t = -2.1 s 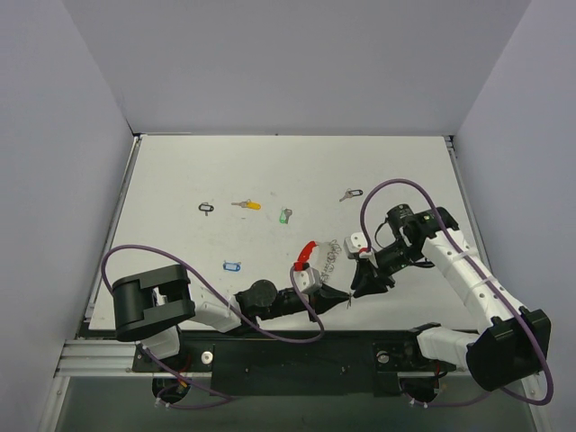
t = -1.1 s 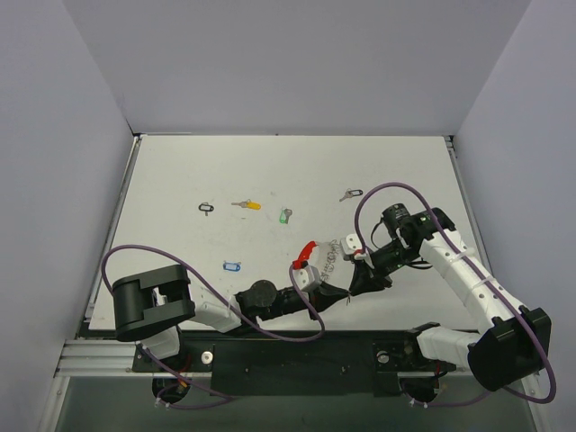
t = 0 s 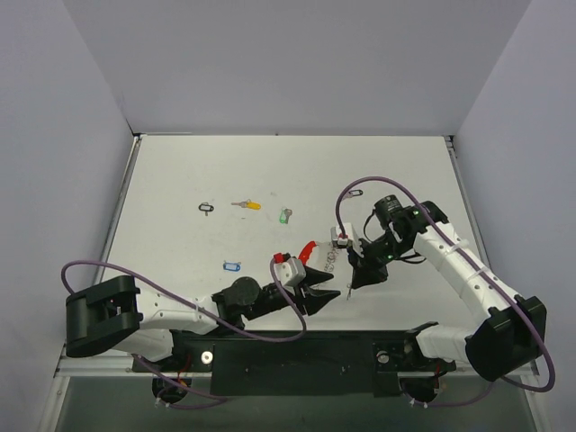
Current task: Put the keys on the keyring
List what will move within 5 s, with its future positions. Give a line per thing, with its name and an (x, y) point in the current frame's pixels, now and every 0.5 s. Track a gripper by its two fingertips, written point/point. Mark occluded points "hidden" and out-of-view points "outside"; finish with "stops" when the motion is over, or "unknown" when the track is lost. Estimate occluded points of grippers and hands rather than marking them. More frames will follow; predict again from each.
robot's left gripper: (333, 276)/(340, 291) (345, 276)/(350, 287) (351, 284)/(354, 292) (354, 287)/(356, 291) (351, 287)/(351, 287) (339, 283)/(339, 283) (342, 279)/(342, 279) stops
robot's right gripper: (353, 287)/(352, 285) (357, 290)/(357, 288) (358, 291)/(357, 289) (358, 291)/(358, 289) (360, 292)/(358, 280) (361, 294)/(355, 268) (354, 289)/(351, 278) stops

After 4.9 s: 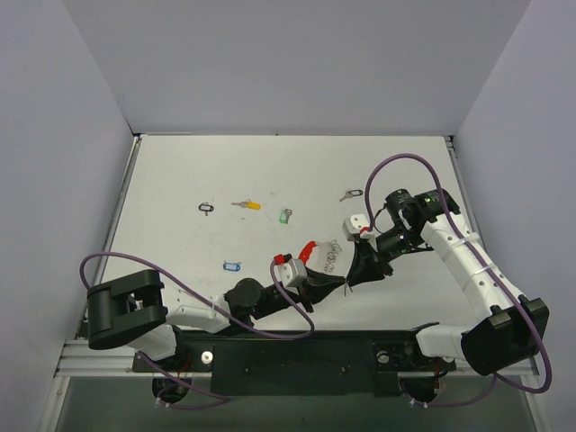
key with solid black tag: (347, 287) (347, 287) (347, 285) (375, 278) (406, 276) (409, 267) (397, 257) stops
robot's left gripper: (344, 279)/(344, 279) (345, 280)/(345, 280) (342, 274)/(346, 283) (314, 259)/(325, 278) (275, 264)/(291, 284) (266, 272)/(280, 289) (258, 270)/(272, 287) (260, 271)/(275, 288) (261, 271)/(276, 288) (264, 275)/(282, 292) (282, 254)/(301, 258)
robot's right gripper: (348, 284)/(347, 280) (348, 283)/(347, 280) (348, 282)/(347, 279) (358, 276)/(358, 273) (410, 274)/(411, 273) (414, 264)/(416, 262) (395, 251)/(397, 249) (393, 253)/(394, 252) (391, 253)/(394, 250) (392, 239)/(397, 235) (385, 242)/(400, 232)

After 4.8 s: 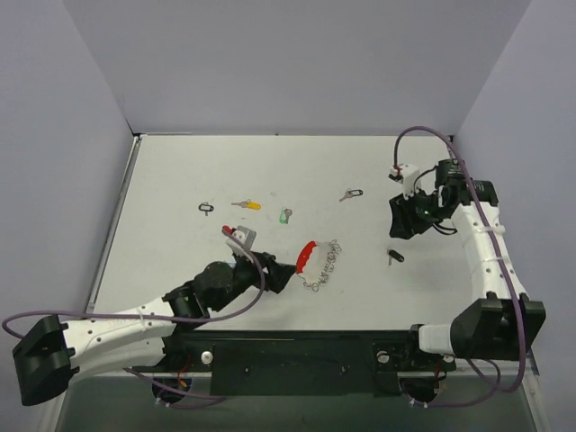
robot's left gripper: (275, 257)/(295, 266) (304, 261)/(324, 264) (316, 267)/(329, 267) (299, 269)/(317, 269) (250, 265)/(272, 263) (237, 275)/(257, 271) (237, 276)/(258, 273) (238, 276)/(258, 272) (238, 276)/(259, 272) (239, 276)/(259, 272) (246, 273)/(264, 273)
robot's right gripper: (392, 235)/(401, 228) (375, 250)/(387, 242) (382, 249)/(392, 244) (366, 280)/(370, 265) (331, 276)/(336, 258) (329, 271)/(334, 260) (329, 275)/(333, 265) (329, 275)/(333, 267) (326, 273)/(329, 265) (326, 273)/(328, 268) (326, 272)/(327, 270)

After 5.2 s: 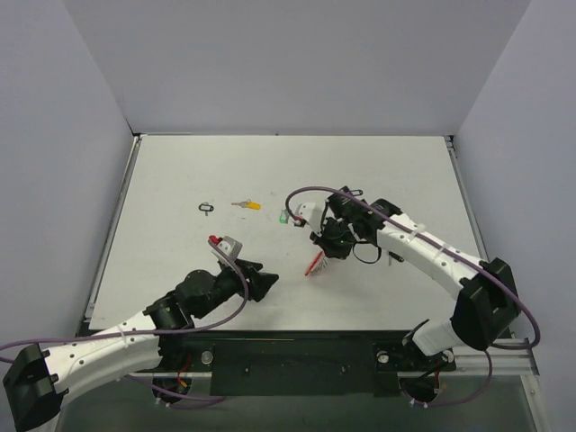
red-handled metal keyring holder: (319, 260) (330, 268) (331, 276) (334, 283) (331, 274) (329, 268) (331, 271) (331, 275) (329, 279) (317, 281) (323, 278)
robot's left gripper: (262, 265)/(278, 275) (308, 243)/(315, 257) (327, 262)/(330, 270) (333, 263)/(336, 270) (315, 259)/(324, 268) (322, 281)/(332, 286) (329, 278)/(333, 279) (333, 277)/(333, 277) (317, 268)/(317, 268) stops
robot's right gripper: (327, 256)/(328, 254) (338, 260)/(338, 257) (338, 269)/(338, 266) (338, 269)/(337, 267) (336, 265)/(336, 262) (335, 260)/(336, 258) (335, 259)/(336, 257) (335, 260)/(335, 257) (333, 261)/(334, 259) (334, 261)/(335, 258) (340, 280)/(336, 253)

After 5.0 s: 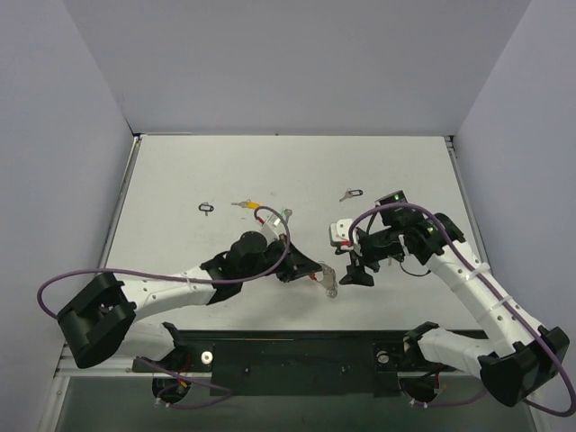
red-handled metal keyring holder: (323, 278) (313, 275) (306, 280) (315, 284) (320, 290) (323, 288) (326, 287) (328, 287) (330, 290) stops
robot's left gripper: (320, 267)/(320, 267) (302, 268)/(302, 268) (305, 265)/(305, 265) (318, 269)/(318, 269) (322, 275)/(322, 275) (325, 275)/(325, 275) (322, 275)/(322, 275) (326, 275)/(326, 275) (327, 277)/(327, 277) stops
robot's right gripper: (339, 280)/(335, 253) (336, 273)/(332, 252) (331, 274)/(327, 258) (332, 278)/(328, 266) (334, 273)/(329, 263) (335, 267)/(330, 258) (343, 268)/(342, 253) (335, 275)/(332, 264) (335, 281)/(333, 276) stops

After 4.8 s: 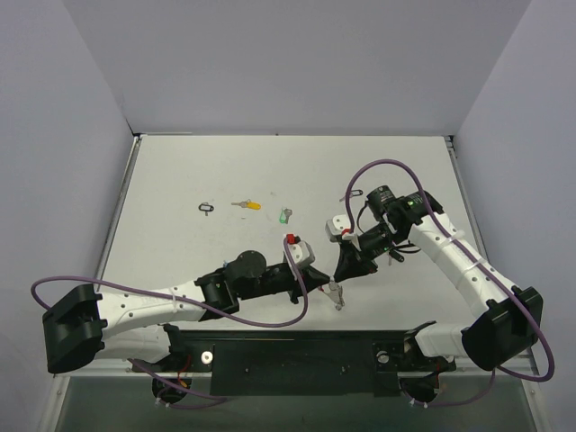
robot's left gripper: (329, 278)/(329, 278) (319, 273)/(323, 280) (324, 272)/(328, 280) (315, 267)/(319, 274) (321, 281)/(325, 289) (327, 278)/(331, 287) (327, 279)/(331, 288) (327, 277)/(331, 285) (330, 280)/(333, 287) stops

